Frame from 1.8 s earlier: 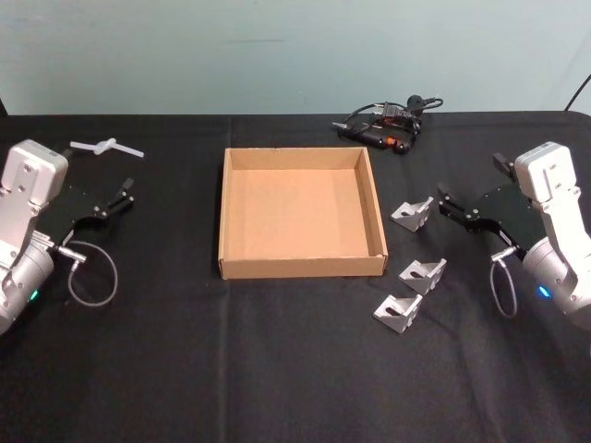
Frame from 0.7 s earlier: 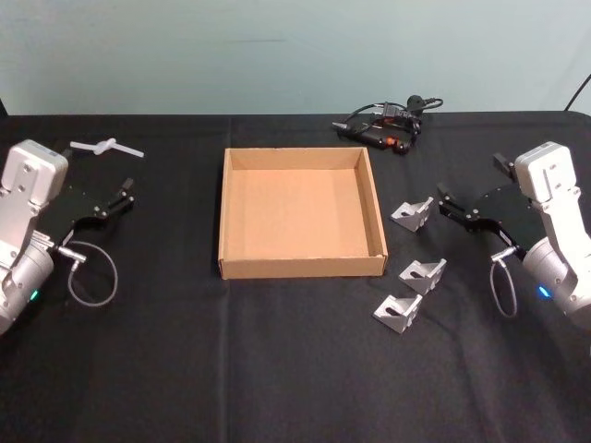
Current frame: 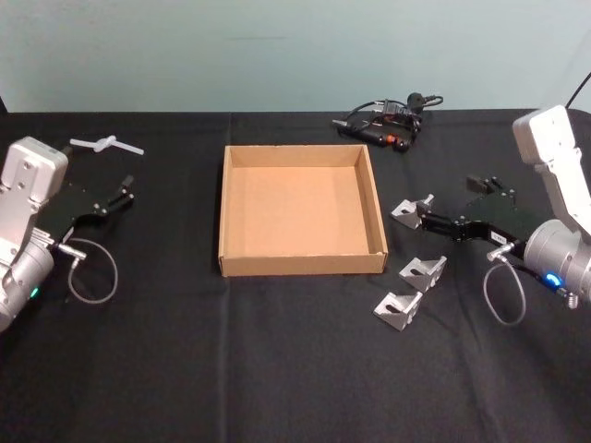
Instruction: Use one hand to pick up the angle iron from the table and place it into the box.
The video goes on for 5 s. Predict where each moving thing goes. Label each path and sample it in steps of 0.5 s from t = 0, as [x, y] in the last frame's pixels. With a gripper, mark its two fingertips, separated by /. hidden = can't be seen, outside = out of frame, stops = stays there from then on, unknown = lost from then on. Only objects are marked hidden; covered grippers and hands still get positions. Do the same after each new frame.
silver metal angle bracket: [412, 214] [412, 214] [412, 214] [412, 214] [412, 214] [413, 208] [401, 176] [362, 146] [320, 162] [298, 180] [309, 197]
robot's right gripper: [421, 213]/[469, 187] [416, 227]/[461, 204] [409, 219]/[452, 197] [403, 222]/[445, 198] [408, 219]/[439, 201] [414, 215]/[433, 205] [418, 173]/[439, 163] [342, 141]/[363, 130] [298, 166]/[317, 154] [293, 171]/[311, 159] [286, 175]/[318, 155]

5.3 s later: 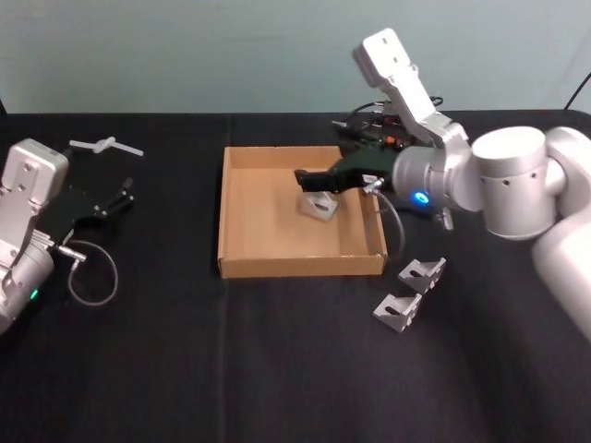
silver metal angle bracket: [423, 276] [423, 276] [423, 276] [423, 276] [423, 276] [423, 276] [423, 276] [423, 276] [423, 276] [421, 268] [413, 227]
robot's right gripper: [300, 178]/[341, 151] [352, 209]/[395, 180] [383, 249]/[428, 219] [422, 272]/[469, 243] [425, 285]/[471, 257] [416, 279]/[461, 252] [415, 280]/[460, 253] [417, 278]/[457, 254] [427, 272]/[448, 259] [427, 272]/[447, 259] [427, 235]/[448, 222]

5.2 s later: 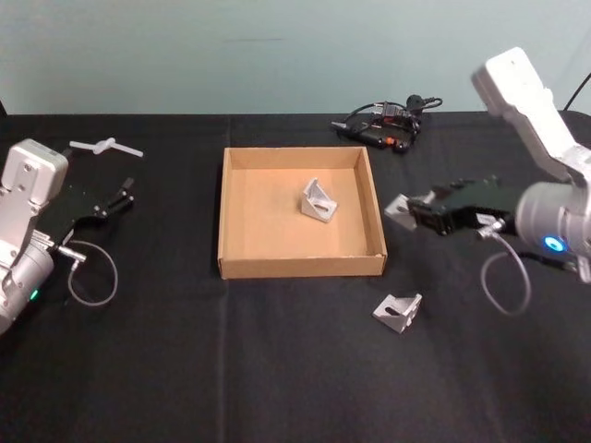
silver metal angle bracket: [409, 210] [344, 171] [304, 163] [299, 179] [294, 195] [291, 204] stops
robot's right gripper: [412, 205]/[434, 191] [345, 170]/[365, 156] [307, 161]/[325, 147] [290, 171]/[308, 156] [282, 176]/[317, 149] [282, 180]/[322, 148] [317, 221]/[359, 184] [363, 276]/[404, 238] [376, 304]/[417, 263] [391, 324]/[431, 282] [391, 331]/[431, 291]

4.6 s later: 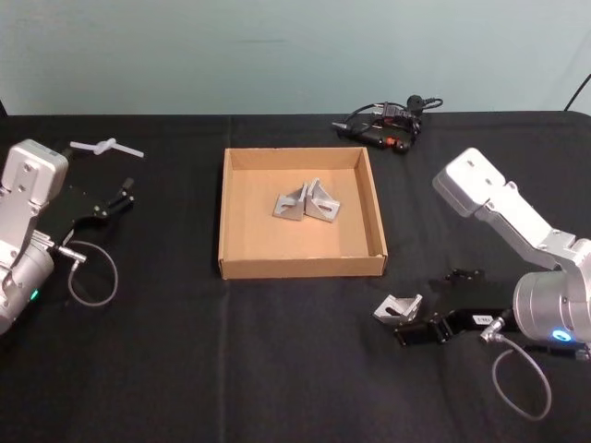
silver metal angle bracket: [398, 312] [398, 312] [398, 312] [398, 312] [398, 312] [398, 312] [398, 312] [387, 287] [375, 262] [359, 239] [336, 221]
robot's right gripper: [394, 329]/[433, 288] [389, 329]/[429, 290] [384, 322]/[424, 284] [383, 324]/[422, 287] [386, 328]/[425, 290] [387, 330]/[426, 293] [389, 327]/[422, 296] [397, 320]/[415, 303] [378, 283]/[398, 266] [360, 238]/[380, 220] [321, 204]/[339, 188]

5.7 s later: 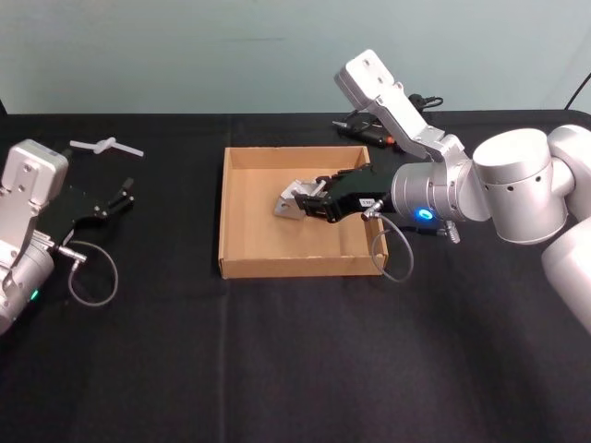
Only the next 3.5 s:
silver metal angle bracket: [303, 197] [303, 235] stops
robot's right gripper: [302, 202]/[319, 187] [297, 204]/[322, 181] [292, 210]/[329, 176] [319, 185]/[361, 153] [342, 153]/[393, 126] [340, 144]/[393, 122] stops

